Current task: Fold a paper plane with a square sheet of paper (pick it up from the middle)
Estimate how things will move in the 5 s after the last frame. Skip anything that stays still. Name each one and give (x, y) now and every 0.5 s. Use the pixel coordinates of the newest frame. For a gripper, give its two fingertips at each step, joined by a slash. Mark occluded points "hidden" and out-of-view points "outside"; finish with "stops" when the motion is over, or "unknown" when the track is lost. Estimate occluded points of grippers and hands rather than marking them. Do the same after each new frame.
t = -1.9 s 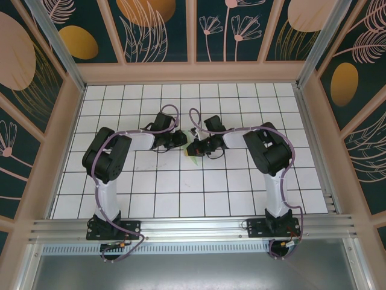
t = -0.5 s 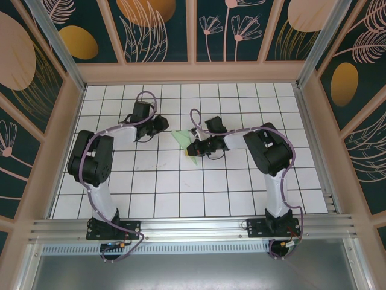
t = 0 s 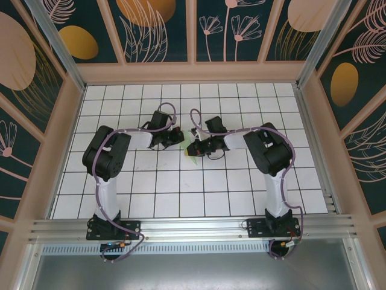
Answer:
robot's left gripper: (183, 139)/(183, 138) (182, 138)/(183, 138) (182, 138)/(183, 137) (182, 138)/(183, 137) (182, 138)/(183, 137) (179, 135)/(183, 134) (178, 132)/(187, 129) (179, 137)/(186, 135) (175, 141)/(181, 140) (175, 142)/(179, 141) (178, 133)/(178, 133)
robot's right gripper: (187, 155)/(187, 155) (188, 152)/(188, 152) (187, 149)/(187, 149) (191, 156)/(191, 156) (196, 163)/(196, 163) (198, 153)/(201, 153) (204, 136)/(213, 139) stops

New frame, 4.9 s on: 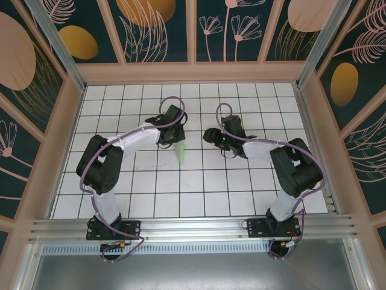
green folded paper plane: (178, 142) (198, 126) (199, 137) (194, 141) (193, 141) (193, 142) (192, 142) (192, 142) (191, 141) (191, 141) (194, 127)
robot's left gripper: (176, 137)/(177, 137) (189, 123)/(190, 123) (190, 133)/(191, 133) (186, 137)/(186, 136) (183, 139)/(183, 139) (183, 140)/(184, 139) (183, 140)/(184, 139) (183, 140)/(184, 140) (183, 140)/(183, 140) (181, 141)/(182, 141) (160, 134)/(170, 127)
robot's right gripper: (206, 136)/(215, 140) (210, 126)/(219, 131) (207, 131)/(211, 133) (195, 133)/(199, 135) (193, 139)/(200, 142) (190, 144)/(199, 147) (188, 147)/(196, 151) (188, 147)/(195, 150) (189, 147)/(196, 150) (193, 148)/(195, 149) (197, 132)/(197, 132)

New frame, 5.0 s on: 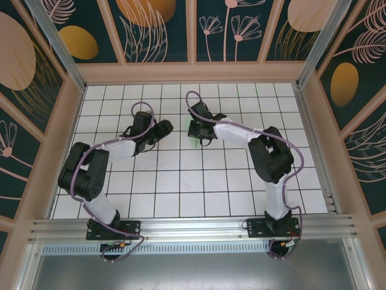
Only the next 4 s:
green folded paper plane: (194, 127) (200, 125) (199, 122) (198, 119) stops
robot's left gripper: (160, 134)/(170, 127) (154, 140)/(166, 131) (152, 141)/(166, 131) (146, 142)/(162, 133) (143, 135)/(159, 126) (111, 120)/(130, 109) (90, 141)/(110, 130) (101, 136)/(122, 131) (101, 133)/(122, 128)
robot's right gripper: (196, 132)/(197, 132) (202, 132)/(204, 133) (202, 132)/(202, 132) (199, 125)/(199, 125) (192, 118)/(201, 118) (230, 94)/(251, 101) (270, 128)/(289, 137) (266, 128)/(287, 133) (262, 129)/(282, 133)

